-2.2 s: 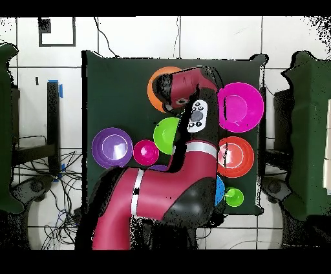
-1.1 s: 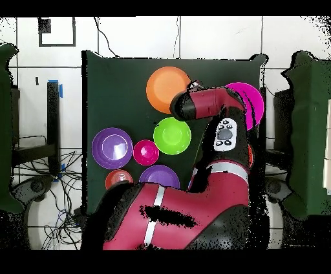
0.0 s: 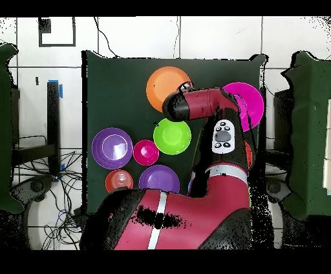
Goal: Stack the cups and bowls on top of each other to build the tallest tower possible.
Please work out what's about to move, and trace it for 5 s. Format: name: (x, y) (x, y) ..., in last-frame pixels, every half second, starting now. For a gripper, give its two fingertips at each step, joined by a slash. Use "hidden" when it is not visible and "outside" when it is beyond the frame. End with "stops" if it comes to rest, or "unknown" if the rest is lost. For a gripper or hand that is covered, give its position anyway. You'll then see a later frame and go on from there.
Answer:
gripper: (197, 91)/(197, 91) (189, 90)/(189, 90) (187, 91)/(187, 91) (187, 94)/(187, 94) (184, 98)/(184, 98) (178, 104)/(178, 104) (166, 109)/(171, 113) (163, 109)/(170, 116) (164, 108)/(170, 115) (163, 104)/(169, 112) (162, 107)/(169, 115)

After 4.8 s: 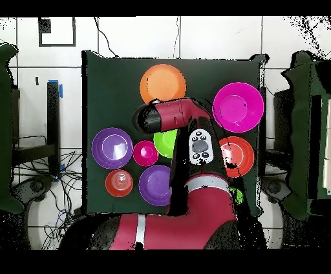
green bowl: (172, 140) (172, 140) (172, 140) (172, 140) (172, 140) (173, 141) hidden (174, 142) (175, 144) (177, 139) (178, 127)
gripper: (162, 106)/(169, 114) (162, 107)/(168, 115) (161, 108)/(167, 116) (160, 112)/(167, 120) (157, 116)/(163, 123) (154, 124)/(160, 131) (159, 129)/(159, 129) (160, 128)/(160, 128) (164, 126)/(164, 126) (170, 124)/(170, 124) (173, 108)/(173, 108)

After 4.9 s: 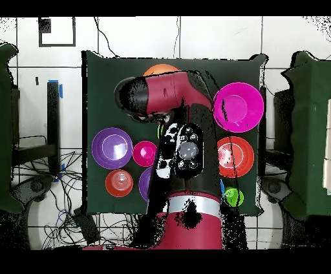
green bowl: (178, 132) (177, 110) (176, 98) (172, 93) (166, 91) (165, 88) (164, 86) (164, 85) (166, 84) (168, 81) (163, 78)
gripper: (173, 113)/(173, 113) (173, 90)/(173, 90) (171, 77)/(171, 77) (165, 73)/(165, 73) (158, 72)/(158, 72) (158, 68)/(158, 68) (158, 67)/(158, 67) (157, 70)/(157, 70) (161, 66)/(161, 66) (163, 60)/(163, 60) (156, 57)/(156, 57)

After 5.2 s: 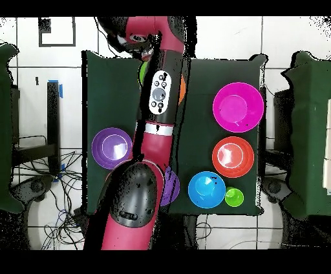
green bowl: (161, 77) (156, 77) (152, 79) (151, 80) (152, 82) (156, 85) (160, 88) (165, 89) stops
gripper: (152, 56)/(152, 56) (146, 59)/(146, 59) (141, 61)/(141, 61) (141, 62)/(141, 62) (144, 63)/(144, 63) (147, 66)/(147, 66) (152, 69)/(152, 69) (157, 70)/(157, 70) stops

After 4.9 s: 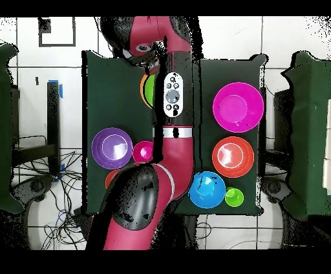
green bowl: (165, 90) (166, 88) (165, 85) (163, 83) stops
gripper: (159, 71)/(159, 71) (159, 69)/(159, 69) (159, 66)/(159, 66) (156, 63)/(156, 63) (154, 60)/(154, 60) (155, 60)/(155, 60) (154, 62)/(154, 62) (154, 62)/(154, 62) (154, 61)/(155, 64) (153, 58)/(156, 67) (151, 58)/(155, 67)

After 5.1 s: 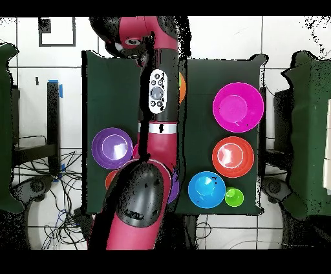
gripper: (152, 58)/(156, 67) (150, 59)/(154, 68) (147, 61)/(152, 70) (149, 54)/(157, 63) (163, 50)/(171, 59) (186, 51)/(194, 61) (199, 51)/(208, 59) (206, 52)/(217, 57) (210, 56)/(220, 58) (209, 56)/(219, 59) (216, 61)/(226, 64)

